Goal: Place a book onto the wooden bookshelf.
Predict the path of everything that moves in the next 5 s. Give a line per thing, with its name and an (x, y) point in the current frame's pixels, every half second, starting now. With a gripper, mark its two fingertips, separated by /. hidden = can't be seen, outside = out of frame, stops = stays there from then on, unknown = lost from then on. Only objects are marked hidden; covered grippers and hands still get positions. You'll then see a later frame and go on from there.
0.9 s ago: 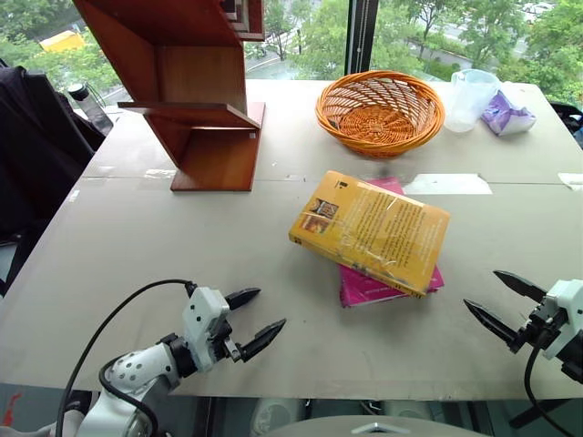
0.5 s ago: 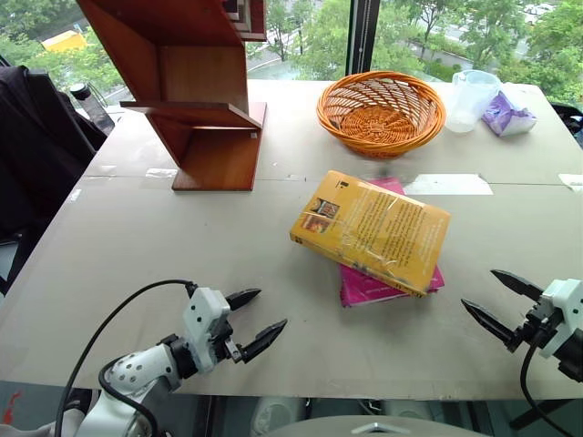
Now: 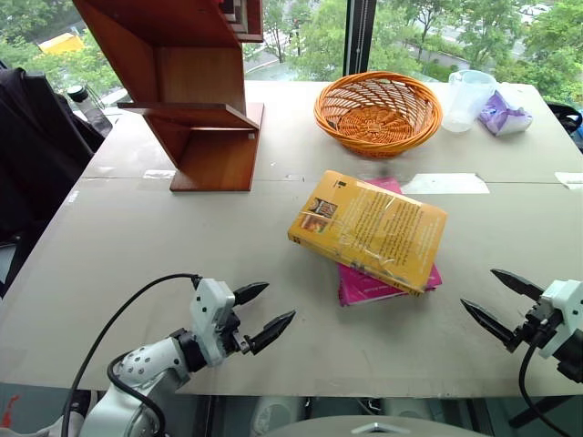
yellow paperback book: (368, 232) (368, 232) (368, 232) (368, 232) (371, 218) (385, 148) (352, 48) (297, 43) (218, 62) (192, 69) (168, 67)
left gripper: (269, 283)/(295, 311) (283, 276)/(309, 299) (303, 260)/(317, 258) (311, 260)/(312, 235) (327, 237)/(327, 212) (332, 174)/(337, 159) (303, 62)/(329, 71) (269, 58)/(271, 77) (204, 74)/(205, 89) (189, 80)/(193, 94) (174, 79)/(180, 94)
right gripper: (490, 269)/(459, 299) (472, 278)/(453, 322) (483, 265)/(463, 312) (488, 259)/(466, 305) (492, 253)/(468, 299) (490, 245)/(464, 292) (512, 205)/(488, 248) (480, 161)/(476, 199) (450, 146)/(451, 182) (447, 141)/(443, 178) (448, 139)/(443, 176)

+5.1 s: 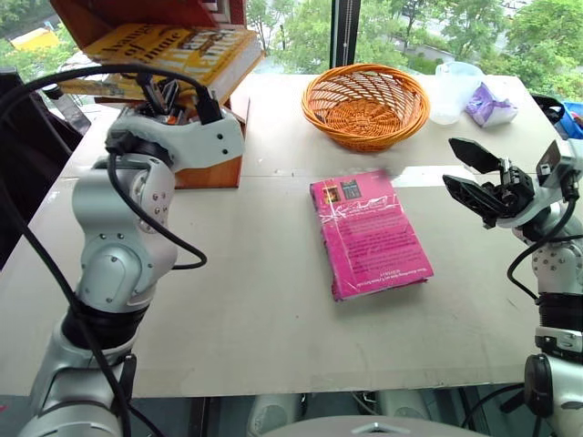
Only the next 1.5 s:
yellow paperback book: (163, 66) (161, 72) (168, 80) (176, 87)
left gripper: (170, 78)/(177, 94) (158, 63)/(168, 93) (146, 43)/(160, 92) (133, 24)/(151, 91)
right gripper: (448, 138)/(443, 176) (452, 140)/(445, 178) (456, 142)/(448, 179) (460, 143)/(451, 180)

